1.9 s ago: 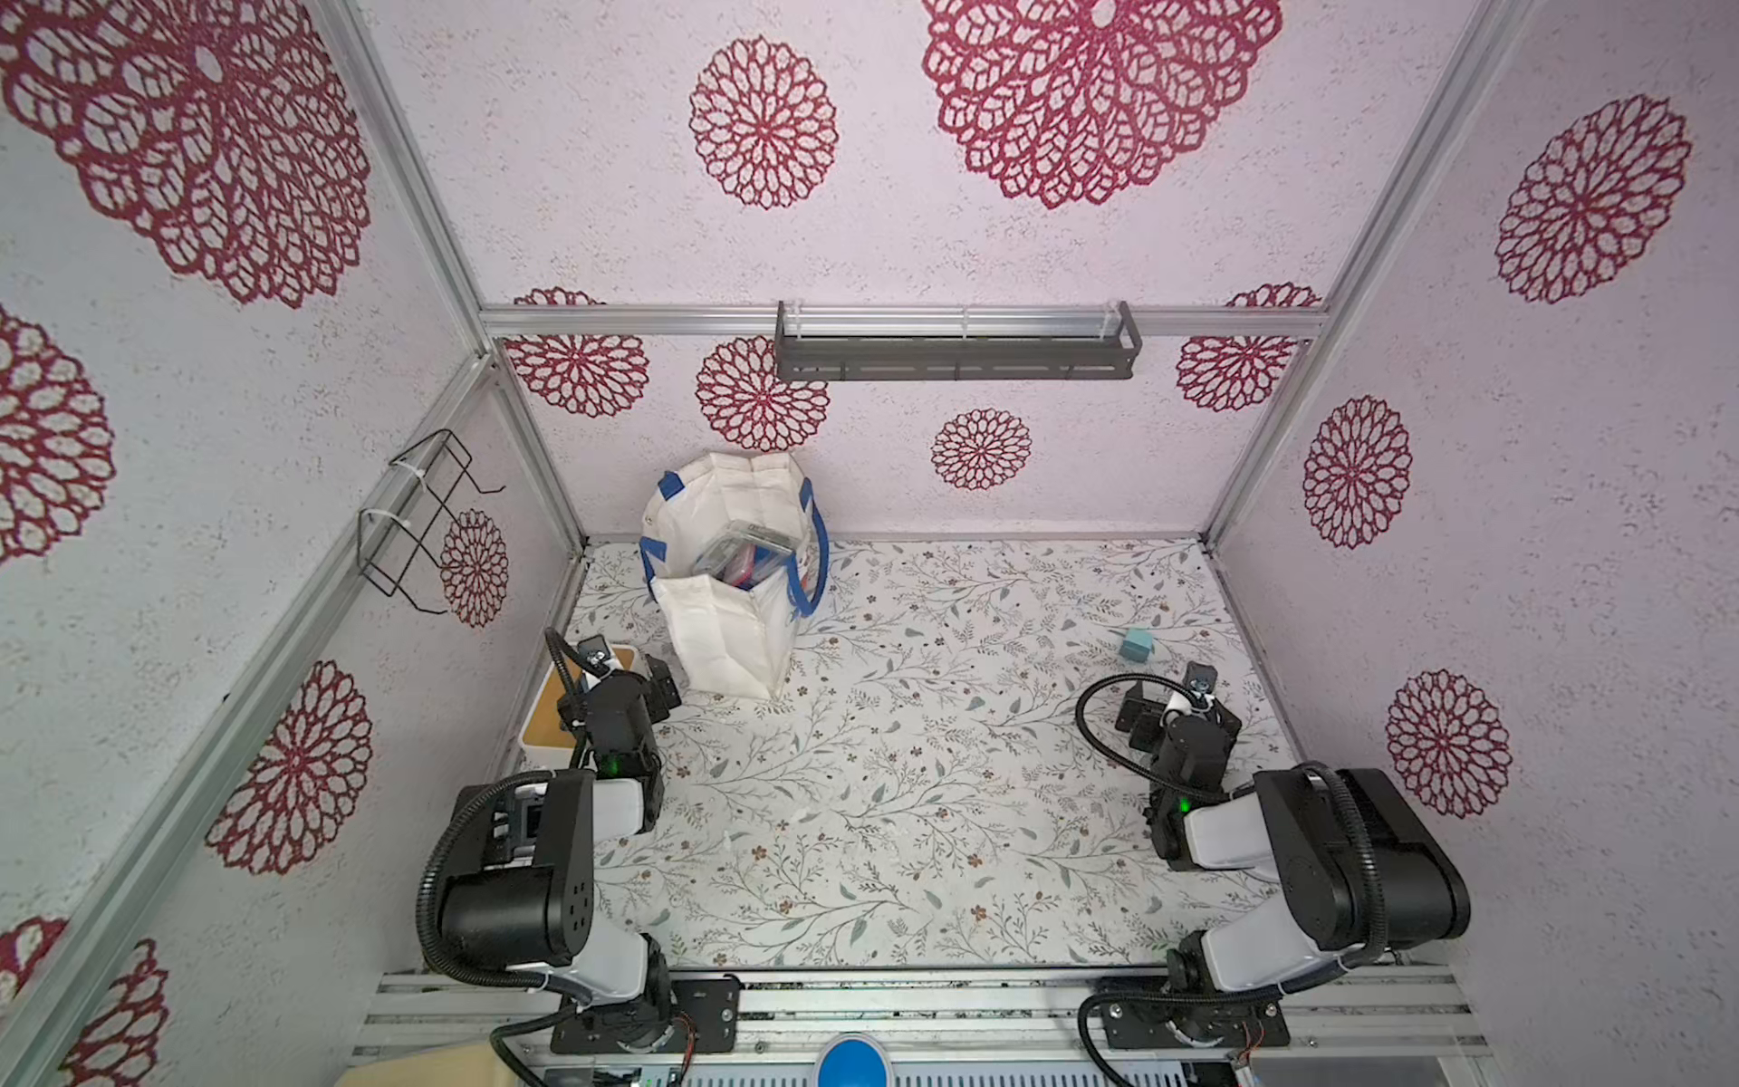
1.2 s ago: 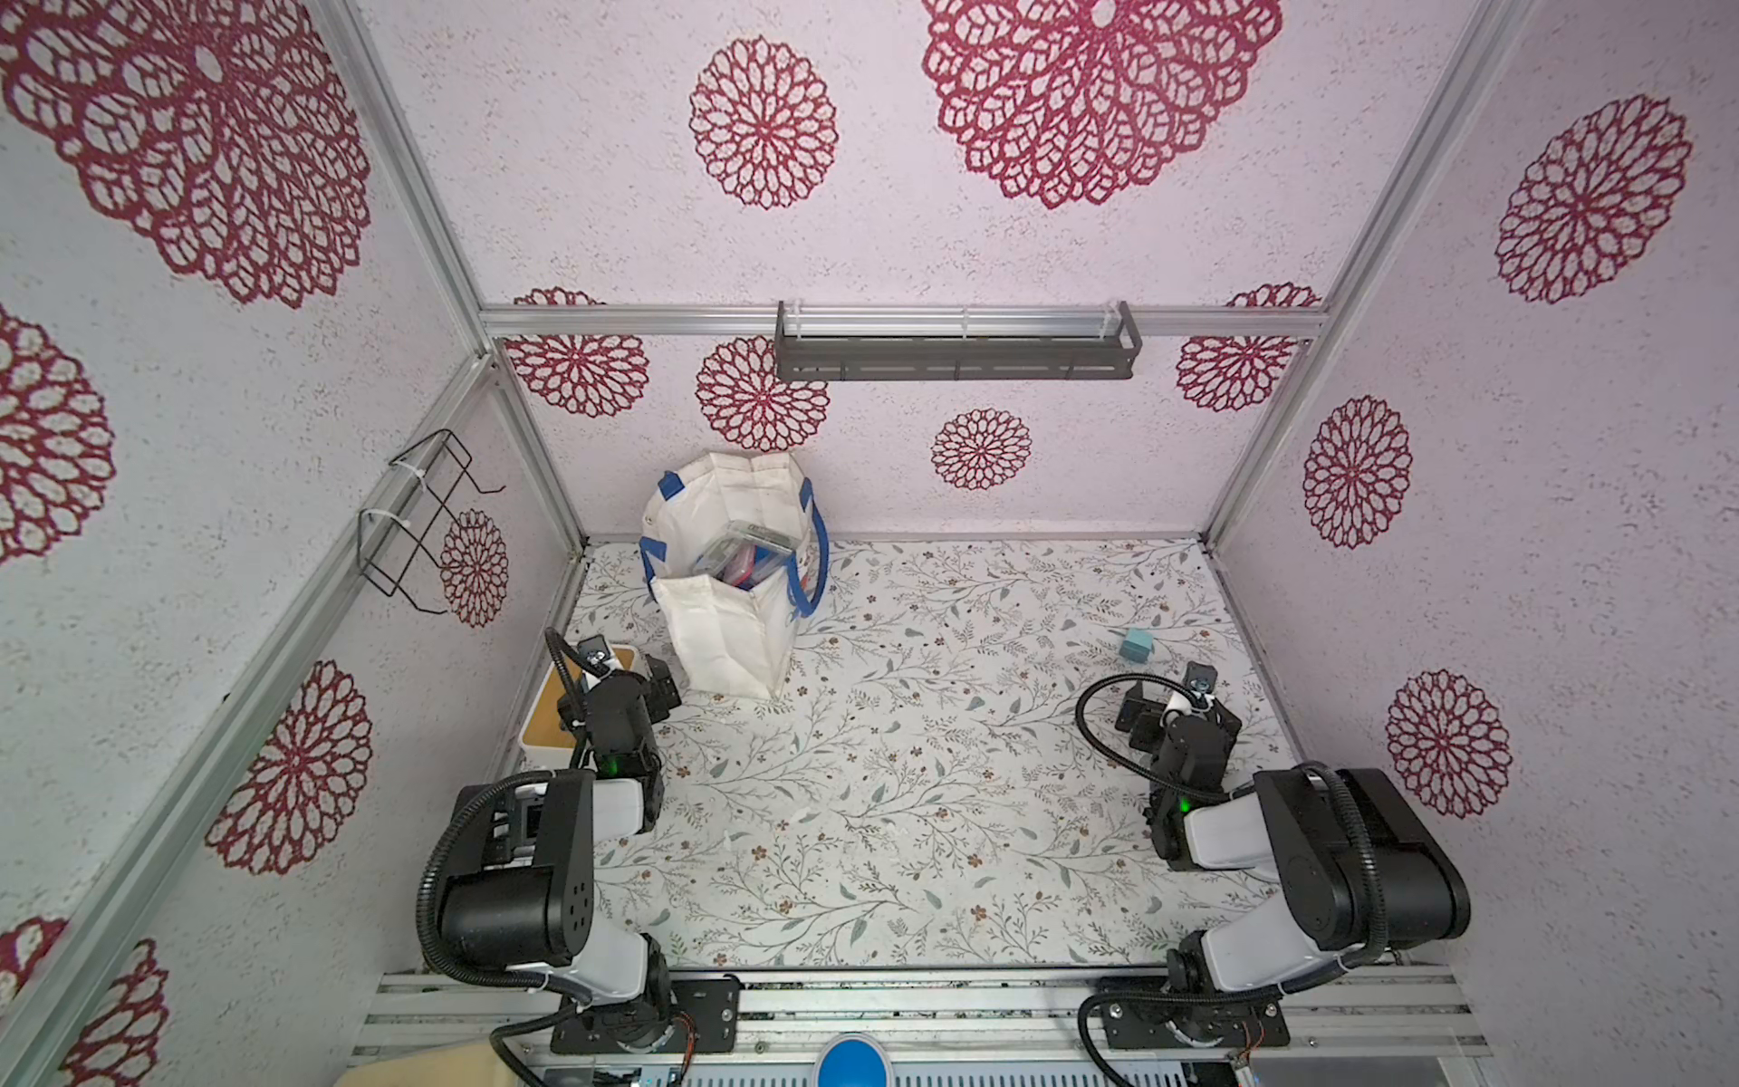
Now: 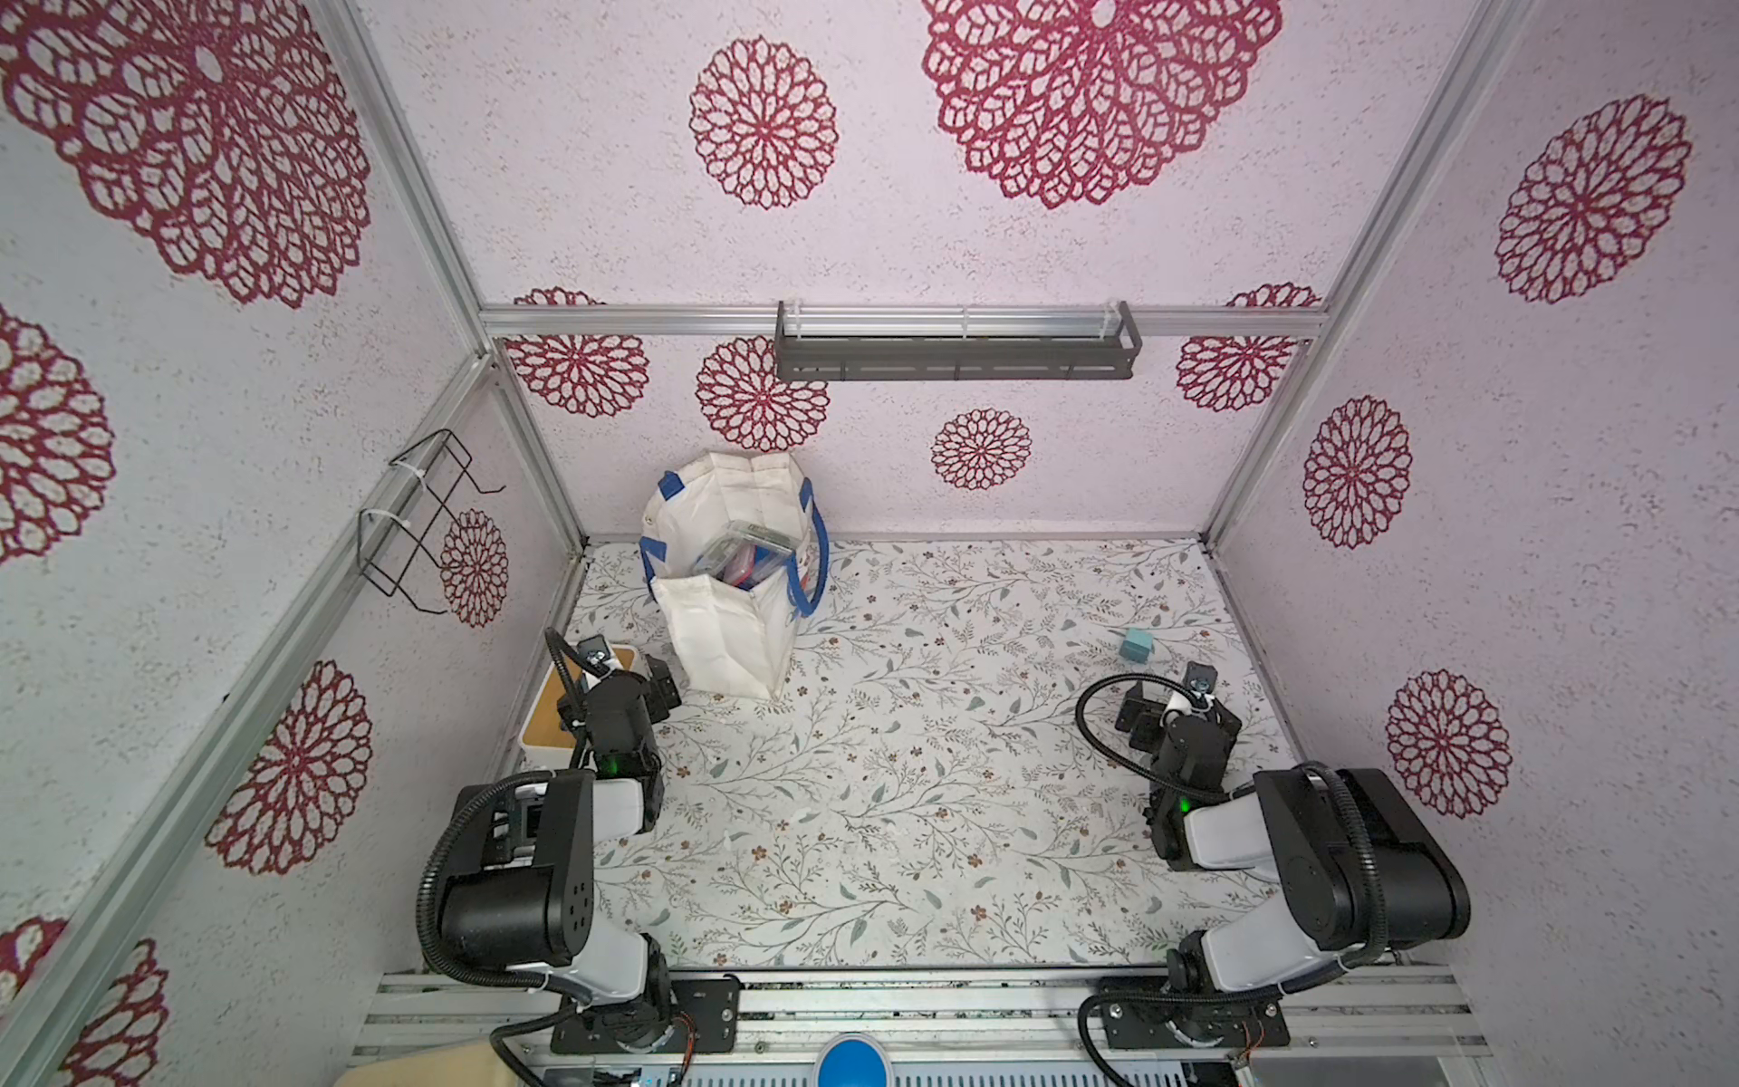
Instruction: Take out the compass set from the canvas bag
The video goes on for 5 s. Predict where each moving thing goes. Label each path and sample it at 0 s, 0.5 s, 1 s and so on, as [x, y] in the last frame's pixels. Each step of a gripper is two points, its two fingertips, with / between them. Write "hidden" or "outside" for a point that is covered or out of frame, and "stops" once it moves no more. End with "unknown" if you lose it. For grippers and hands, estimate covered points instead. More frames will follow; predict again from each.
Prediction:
white canvas bag with blue handles: [731, 573] [731, 573] [731, 573] [731, 573] [731, 573] [731, 573] [731, 573] [736, 572] [766, 575] [798, 637] [783, 673]
green compass set case: [755, 549] [755, 549] [755, 549] [755, 549] [755, 549] [755, 549] [755, 549] [759, 547] [768, 551] [783, 608] [783, 640]
pink compass set case: [739, 568] [739, 568] [739, 568] [739, 568] [739, 568] [739, 568] [739, 568] [743, 566] [760, 572] [782, 635] [778, 670]
blue compass set case: [728, 576] [728, 576] [728, 576] [728, 576] [728, 576] [728, 576] [728, 576] [732, 574] hidden hidden [761, 685]
robot's left gripper: [580, 686]/[646, 661] [580, 686]/[646, 661] [544, 671]/[608, 635] [520, 649]/[582, 596] [532, 614]/[579, 552] [579, 600]/[615, 543] [616, 580]/[648, 538] [659, 574]/[667, 566] [716, 570]/[718, 569] [756, 648]/[758, 646] [681, 689]/[742, 656]
robot's right gripper: [1137, 685]/[1207, 702] [1137, 685]/[1207, 702] [1160, 688]/[1234, 712] [1227, 612]/[1305, 655] [1213, 569]/[1294, 609] [1138, 559]/[1213, 588] [1122, 598]/[1190, 631] [1044, 572]/[1088, 598] [976, 581]/[1019, 606] [922, 577]/[964, 598] [855, 585]/[905, 599]

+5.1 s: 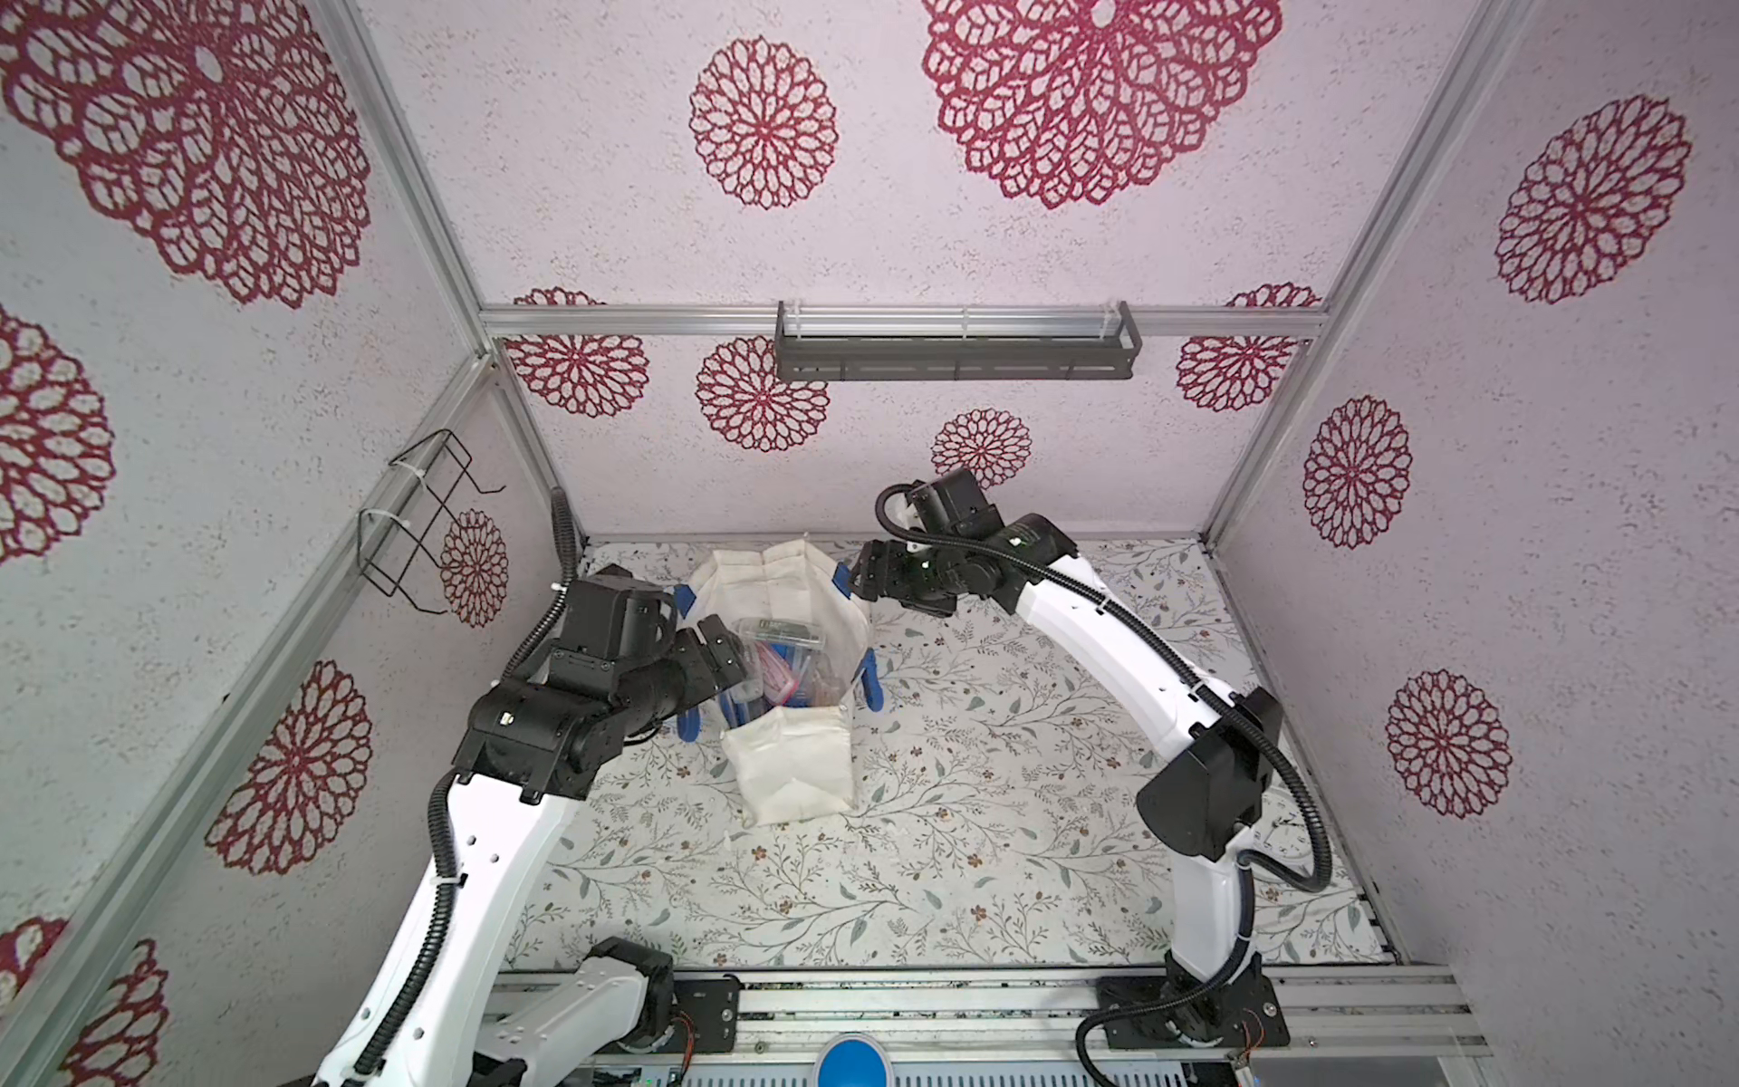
robot's left gripper: [667, 683]/[736, 644] [612, 671]/[654, 616] [659, 673]/[686, 636] [695, 674]/[720, 646] [711, 670]/[714, 668] [703, 594]/[707, 592] [760, 643]/[764, 642] stops
robot's right gripper: [846, 585]/[895, 597] [833, 596]/[885, 598] [832, 603]/[864, 605] [825, 598]/[862, 602] [835, 597]/[851, 599] [827, 617]/[829, 617] [857, 691]/[859, 691] [878, 665]/[911, 670] [815, 692]/[851, 690] stops

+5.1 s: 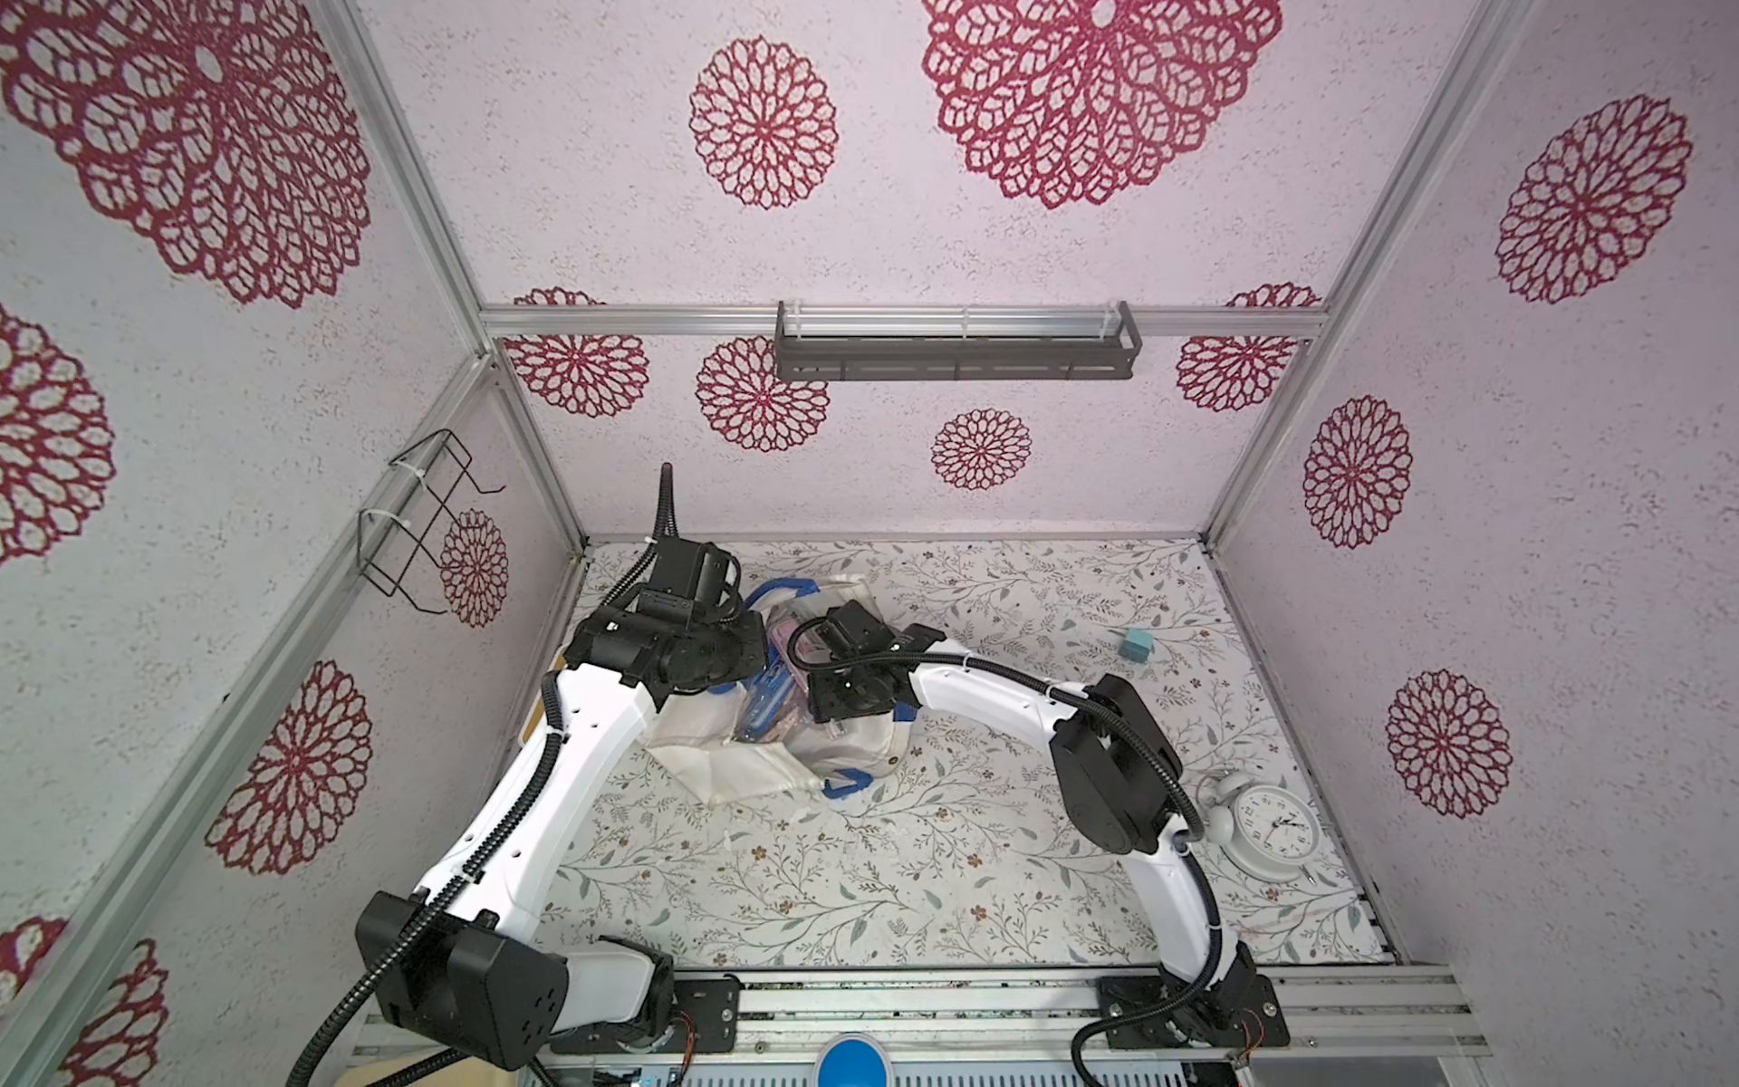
green compass set case: hidden hidden hidden [962, 625] [1039, 619] [1025, 626] stops
robot's right gripper: [811, 706]/[848, 702] [816, 709]/[844, 705] [833, 678]/[862, 675] [964, 596]/[994, 600] [1022, 626]/[1050, 630] [1015, 623]/[1042, 626] [1011, 621]/[1047, 624] [969, 586]/[1001, 591] [825, 678]/[857, 671] [809, 717]/[845, 708] [805, 703]/[844, 694]

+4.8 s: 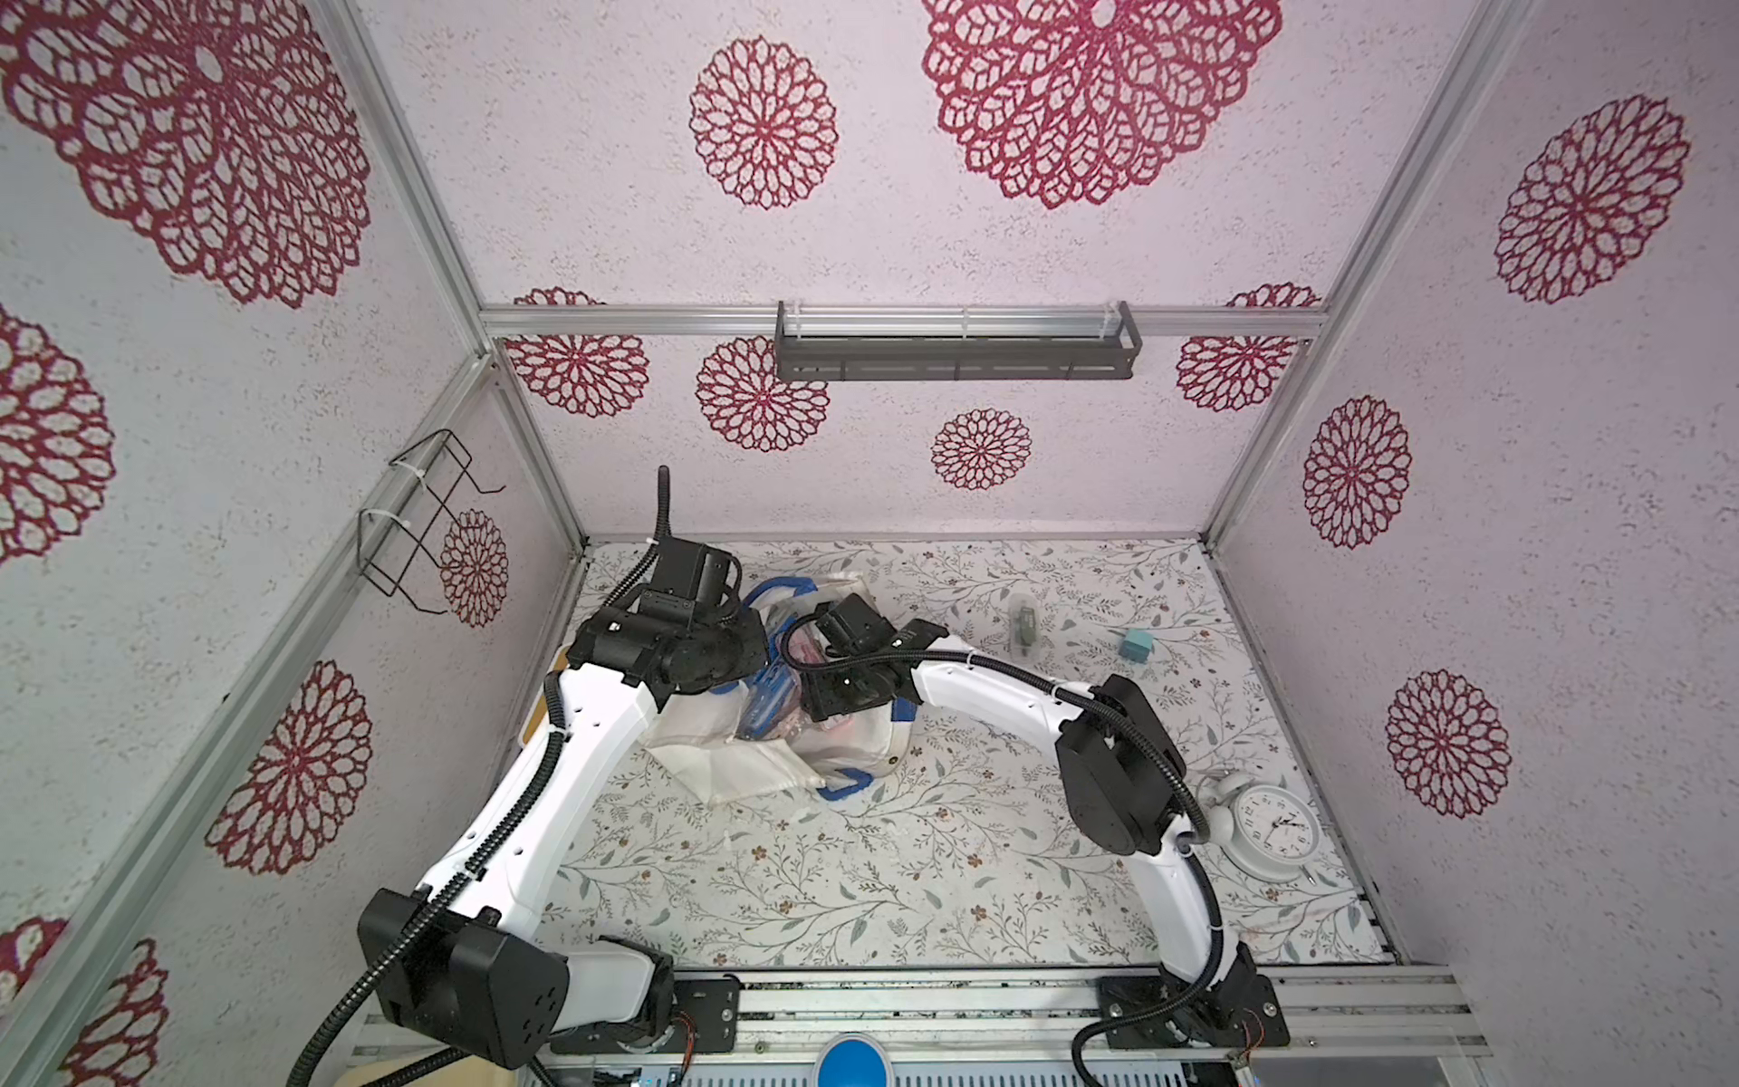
pink compass set case: [818, 679] [822, 681] [835, 670] [849, 658] [884, 646] [980, 633] [1060, 624] stops
robot's right gripper: [804, 704]/[843, 695] [806, 709]/[845, 698] [802, 707]/[834, 698] [816, 709]/[848, 700] [849, 684]/[883, 675] [988, 621]/[1024, 622] [1044, 632]/[1077, 637] [1050, 627]/[1081, 631] [1049, 641]/[1086, 645] [1043, 582]/[1075, 587] [883, 644]/[907, 640]

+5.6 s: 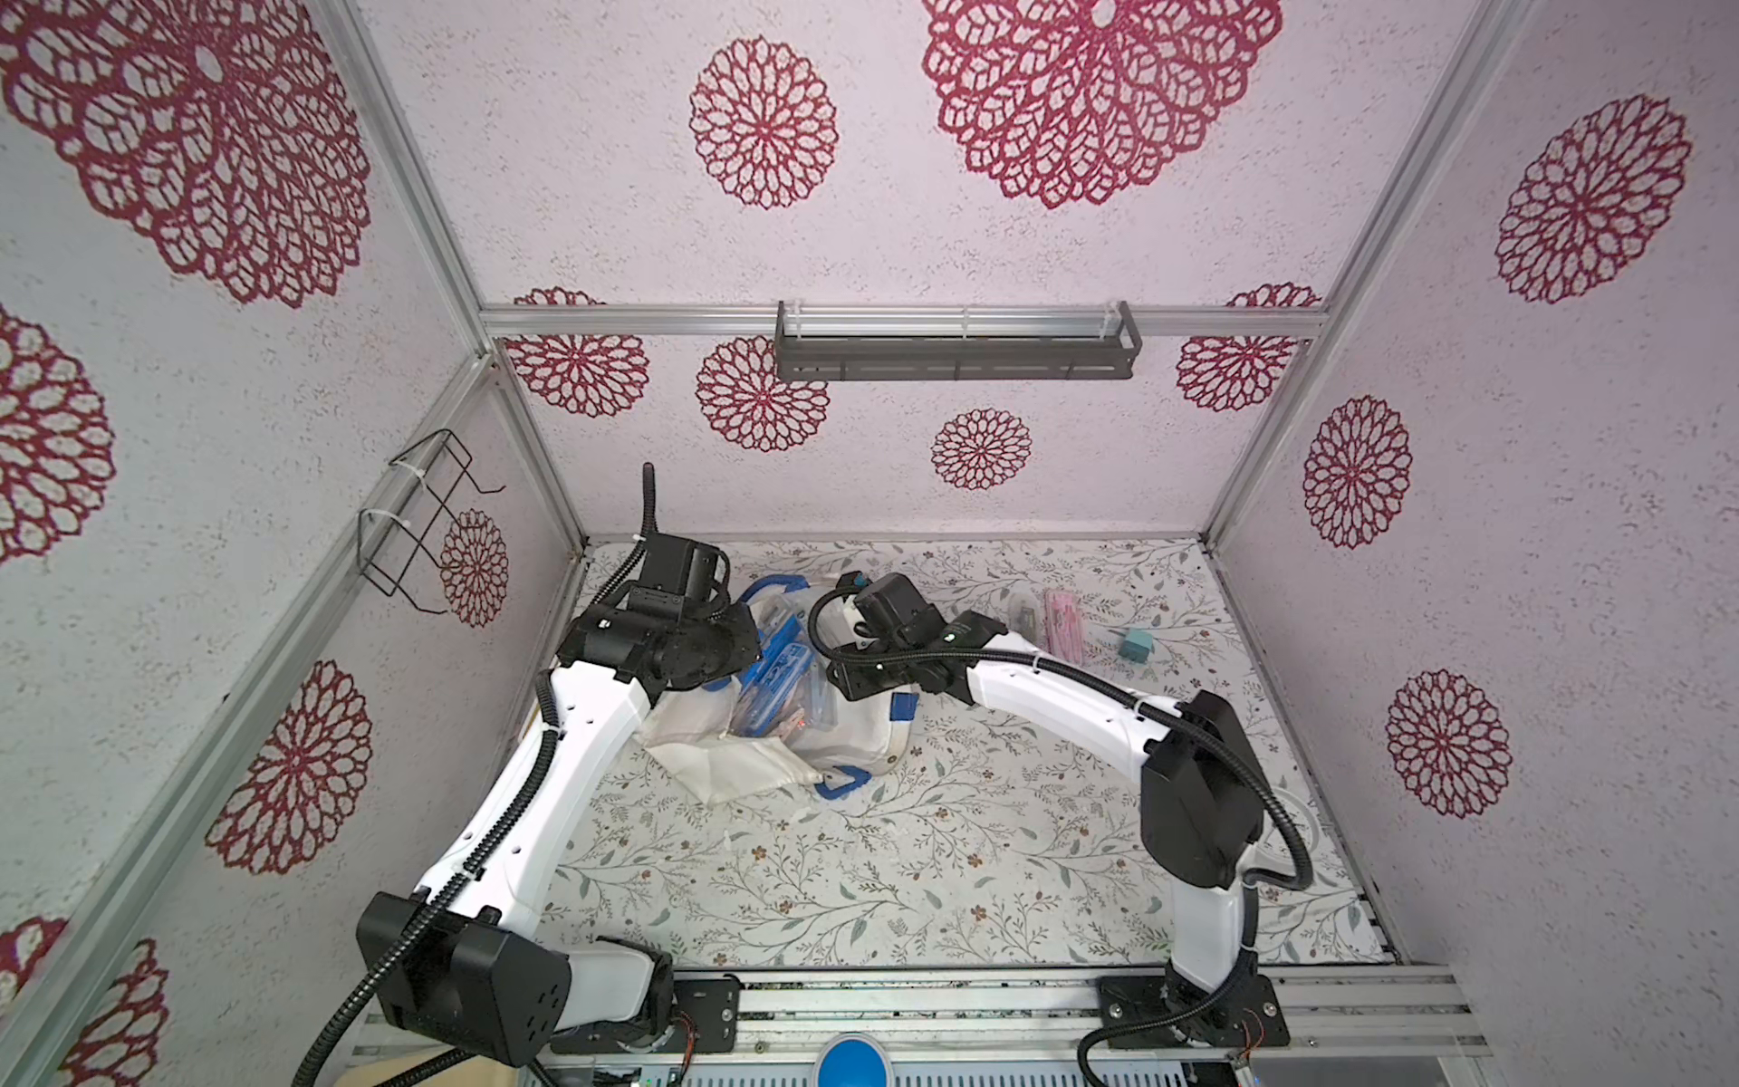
clear compass set case: [818, 644] [818, 644] [818, 644] [818, 644] hidden hidden hidden hidden [859, 633] [977, 612] [1012, 611]
robot's right gripper: [828, 675]/[850, 669] [813, 670]/[843, 661] [823, 687]/[851, 678] [825, 685]/[844, 678] [819, 681]/[847, 671] [816, 673]/[846, 661] [811, 674]/[834, 666] [818, 676]/[832, 671] [848, 684]/[860, 680] [961, 652]/[973, 651] [975, 646]/[984, 650]

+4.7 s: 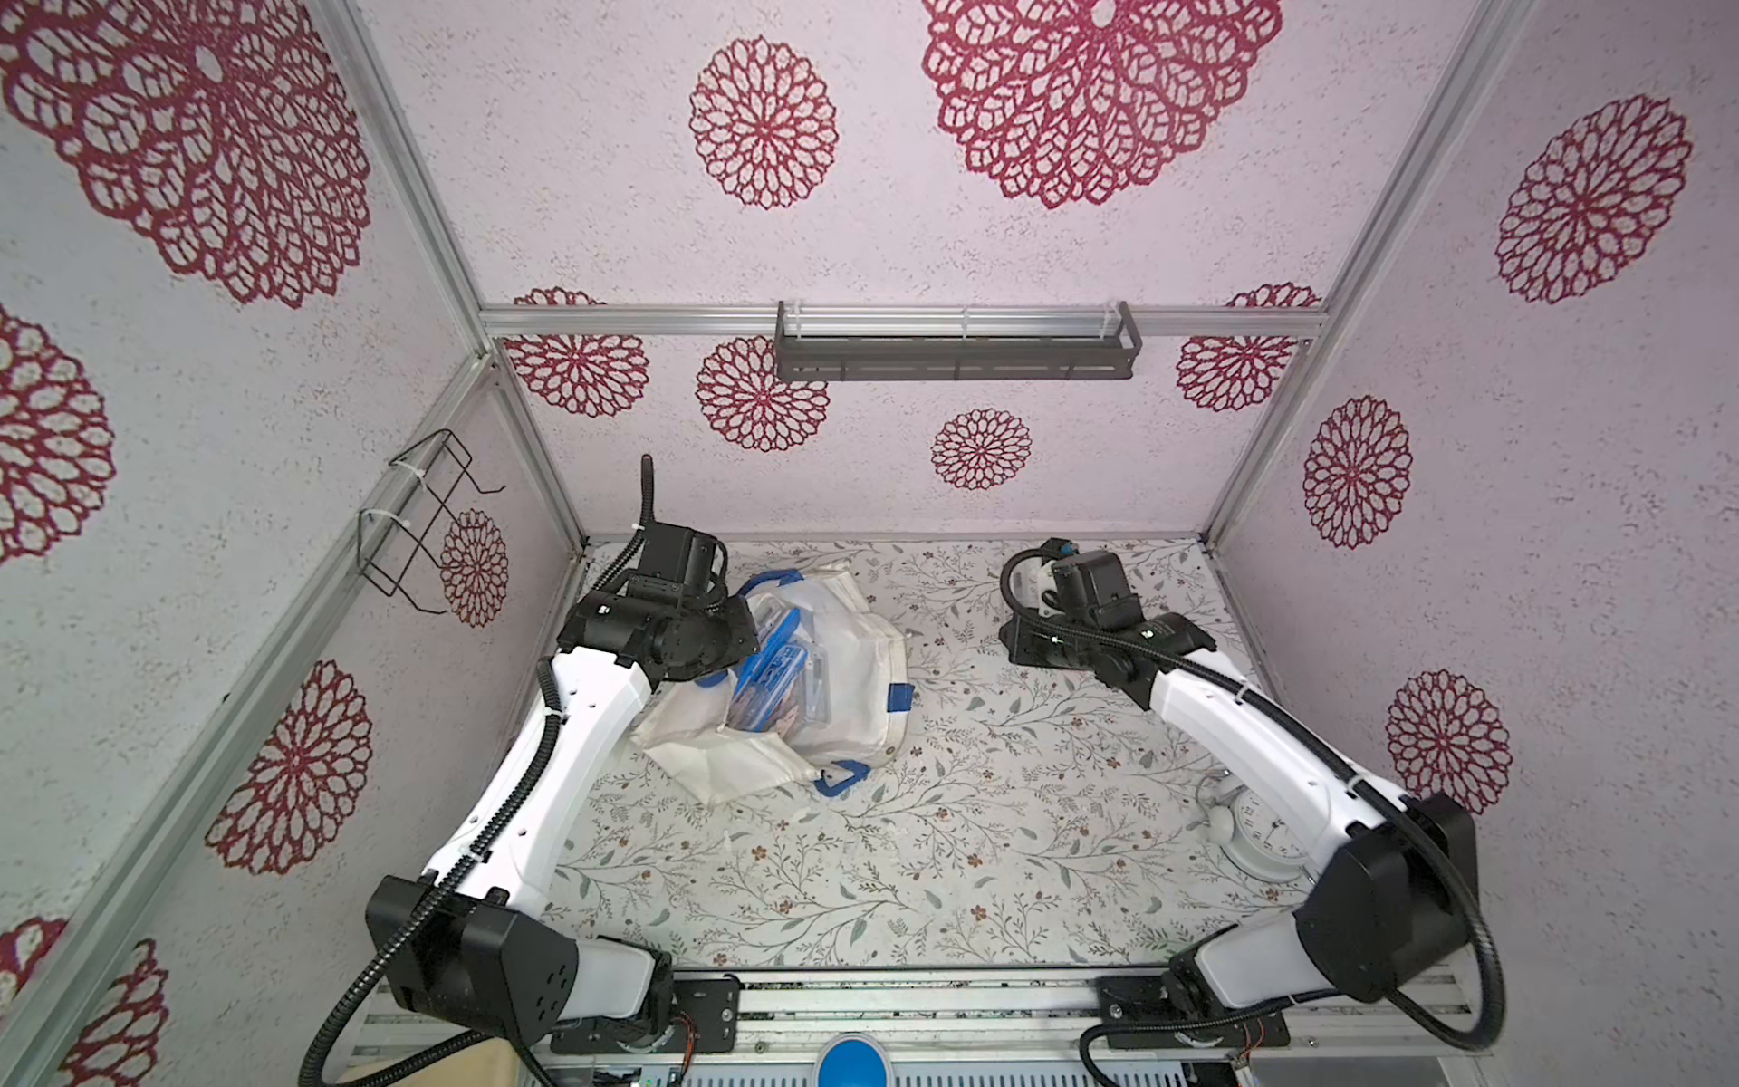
clear compass set case: [1027, 603] [1002, 617] [989, 630] [989, 630] [989, 630] [989, 630] hidden [989, 630] stops
robot's right gripper: [998, 637]/[1010, 638] [967, 634]/[976, 639] [971, 649]/[980, 654] [973, 647]/[995, 659] [984, 638]/[1013, 652] [949, 671]/[978, 685] [872, 639]/[900, 638] [795, 695]/[820, 697] [787, 670]/[805, 691] [772, 656]/[783, 675] [762, 660]/[768, 669]

